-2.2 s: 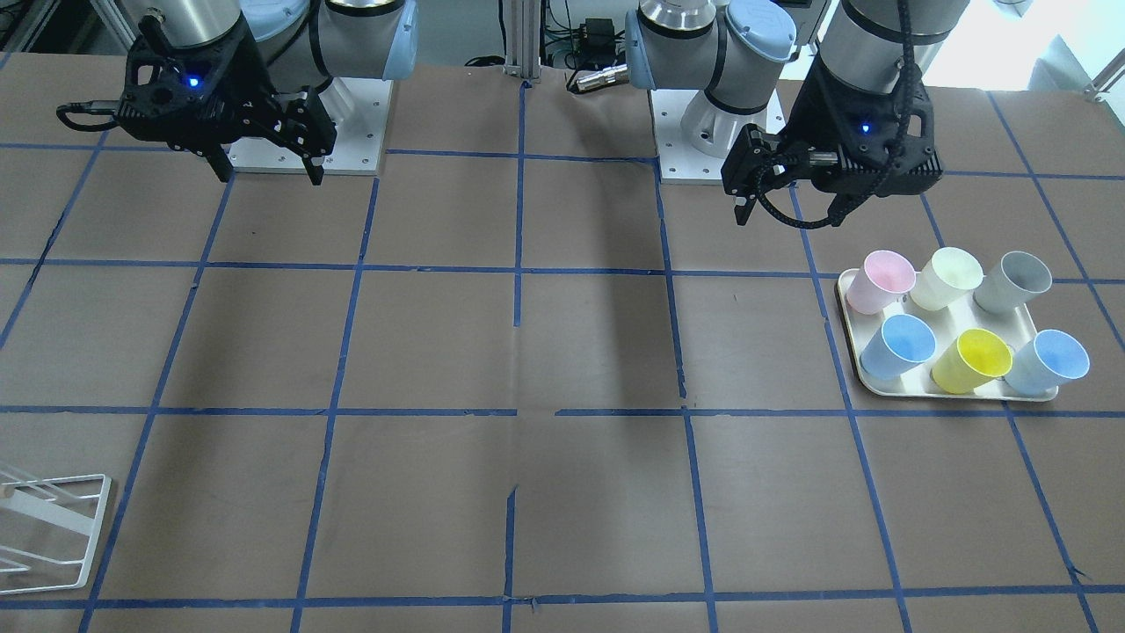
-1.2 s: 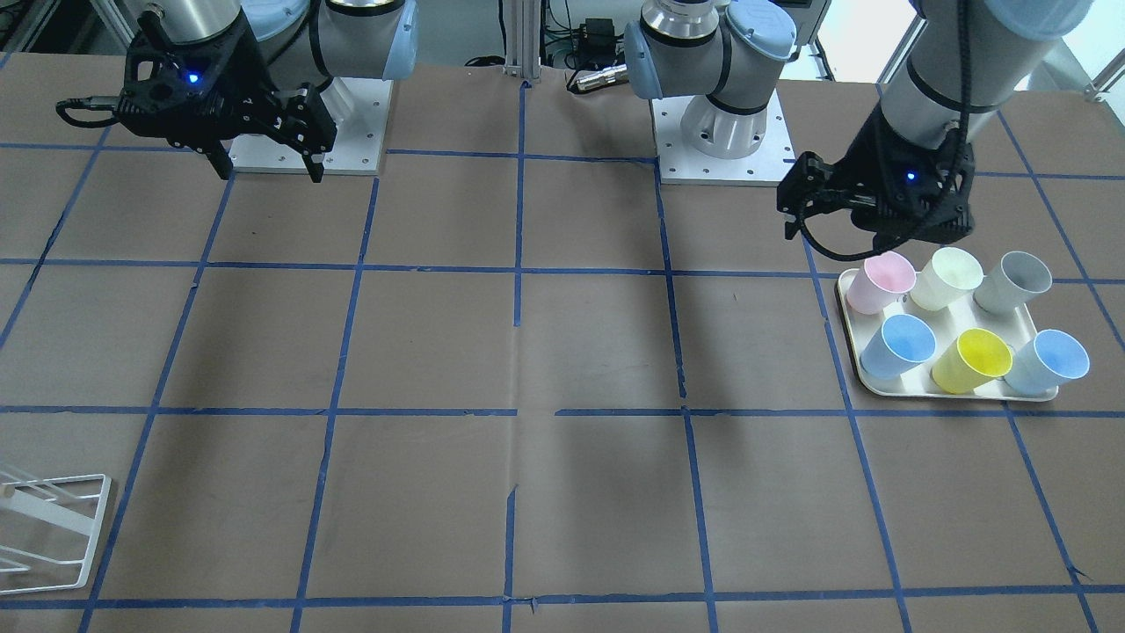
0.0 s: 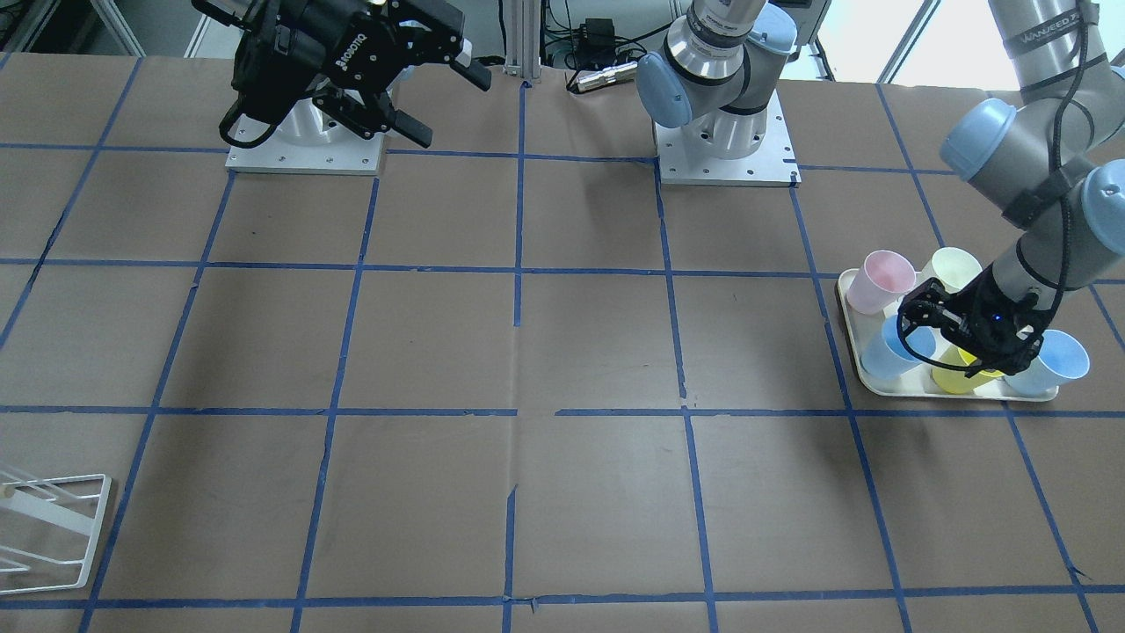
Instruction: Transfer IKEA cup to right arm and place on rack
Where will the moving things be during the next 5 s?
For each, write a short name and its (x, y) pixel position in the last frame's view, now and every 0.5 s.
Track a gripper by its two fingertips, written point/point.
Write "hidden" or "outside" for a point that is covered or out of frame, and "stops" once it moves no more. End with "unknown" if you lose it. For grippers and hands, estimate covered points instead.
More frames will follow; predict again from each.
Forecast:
light blue cup: (898, 346) (898, 346) (898, 346) (895, 343) (891, 339) (856, 311) (795, 263) (717, 215) (636, 166) (584, 128) (575, 105)
robot's left gripper: (963, 371)/(902, 336) (962, 381)/(906, 346) (947, 382)/(898, 350) (929, 375)/(907, 360) (913, 359)/(911, 358) (914, 344)/(912, 343) (822, 284)/(820, 283) (708, 209)/(707, 207) (628, 168)/(628, 167) (594, 157)/(594, 155) (587, 135)/(587, 133)
robot's right gripper: (483, 89)/(429, 138) (502, 56)/(475, 125) (488, 53)/(487, 126) (490, 49)/(495, 122) (492, 47)/(498, 121) (489, 51)/(499, 123) (491, 53)/(498, 125) (490, 58)/(498, 128) (490, 61)/(498, 130) (490, 74)/(498, 139) (489, 79)/(498, 142)

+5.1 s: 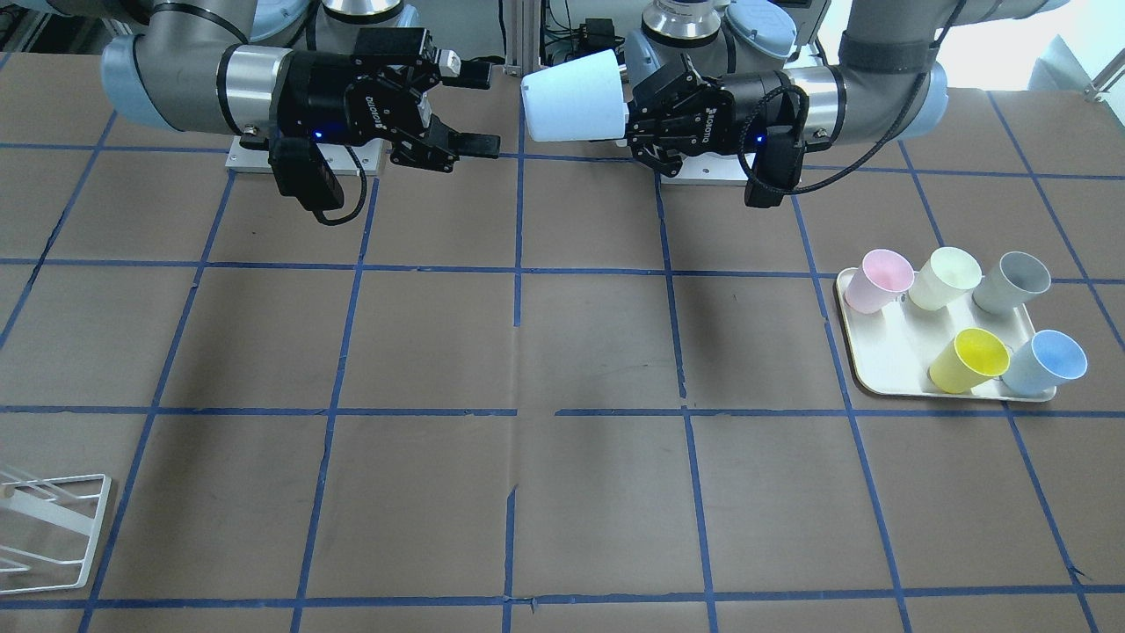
light blue cup: (573, 98) (556, 87) (538, 75) (534, 68) (535, 67) (535, 68) (536, 68) (526, 73) (509, 80) (446, 110) (313, 176)
robot's left gripper: (584, 129)/(584, 127) (552, 113)/(552, 111) (546, 108)/(546, 106) (545, 102)/(545, 100) (544, 101)/(544, 98) (545, 101)/(545, 99) (545, 101)/(545, 99) (546, 108)/(546, 94) (566, 137)/(568, 60) (590, 146)/(580, 82) (641, 209)/(604, 164)
robot's right gripper: (490, 80)/(498, 143) (496, 82)/(501, 140) (504, 69)/(505, 126) (506, 49)/(506, 107) (507, 47)/(507, 101) (507, 46)/(508, 98) (512, 52)/(513, 93) (514, 55)/(514, 91) (501, 57)/(503, 94) (408, 112)/(415, 142) (310, 152)/(296, 174)

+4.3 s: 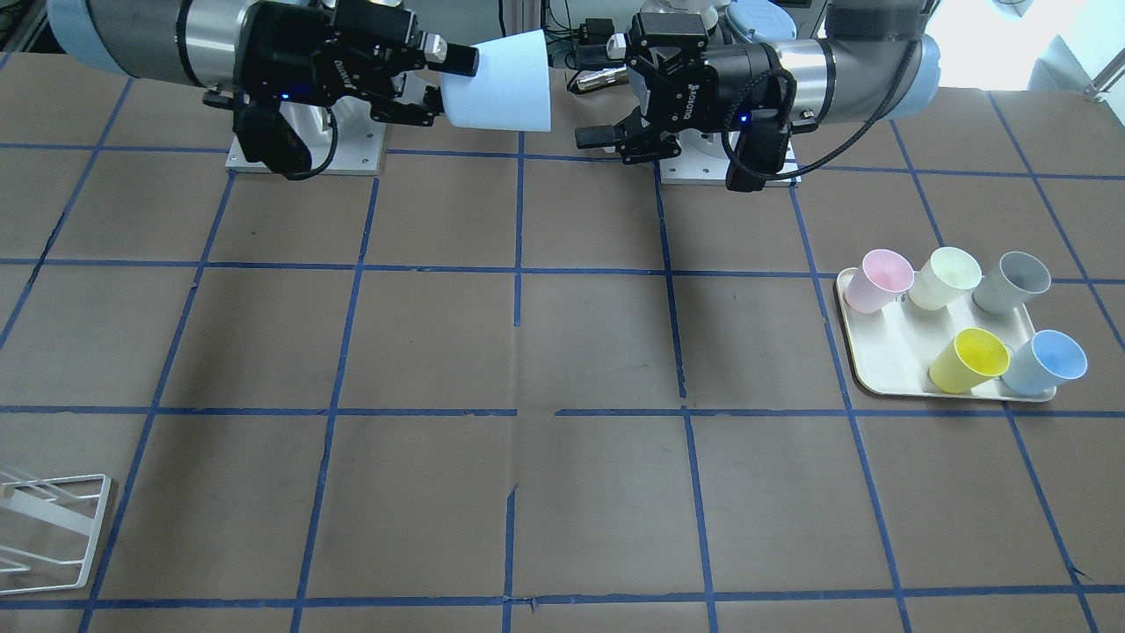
light blue cup: (499, 84) (366, 150) (233, 215) (100, 280) (33, 344) (3, 388) (0, 416) (2, 434) (9, 440) (15, 446) (19, 449)
robot's left gripper: (578, 136)/(577, 65) (616, 181)/(590, 128) (685, 247)/(634, 211) (748, 268)/(678, 247) (805, 246)/(720, 232) (815, 234)/(730, 221) (837, 244)/(752, 232) (830, 241)/(746, 233) (813, 231)/(729, 222) (810, 218)/(728, 210) (810, 219)/(728, 210)
robot's right gripper: (451, 83)/(458, 117) (345, 140)/(342, 165) (254, 180)/(217, 197) (127, 250)/(66, 264) (27, 321)/outside outside outside outside (1, 409)/outside (12, 414)/outside (22, 421)/outside

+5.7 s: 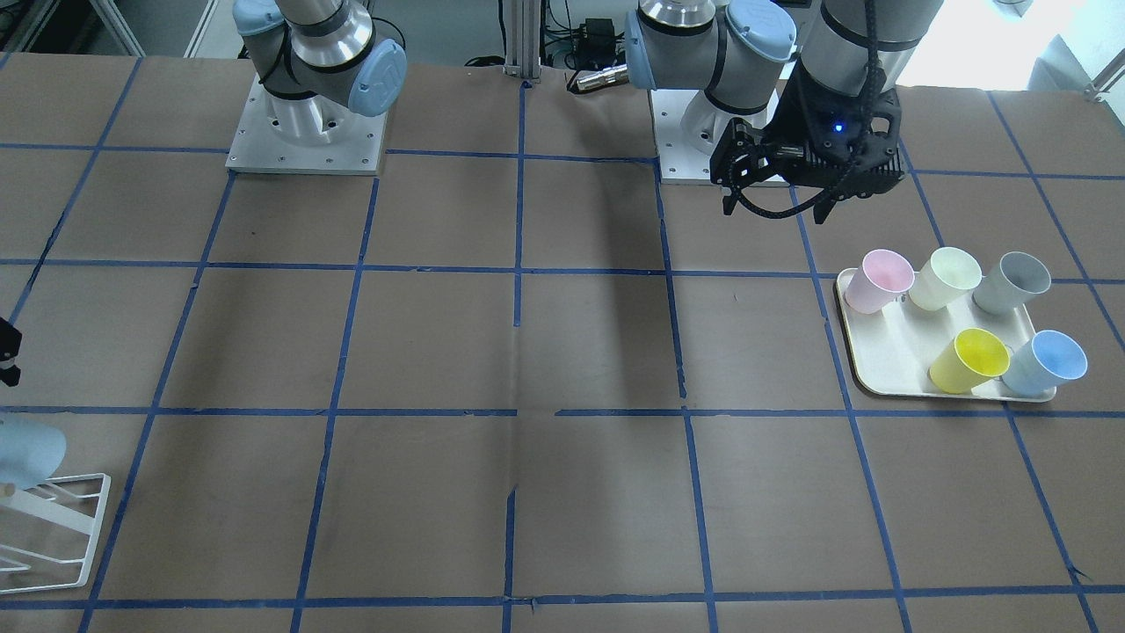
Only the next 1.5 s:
robot's right gripper: (15, 378)/outside (105, 259)/(19, 259) (264, 190)/(180, 186) (340, 151)/(258, 151)

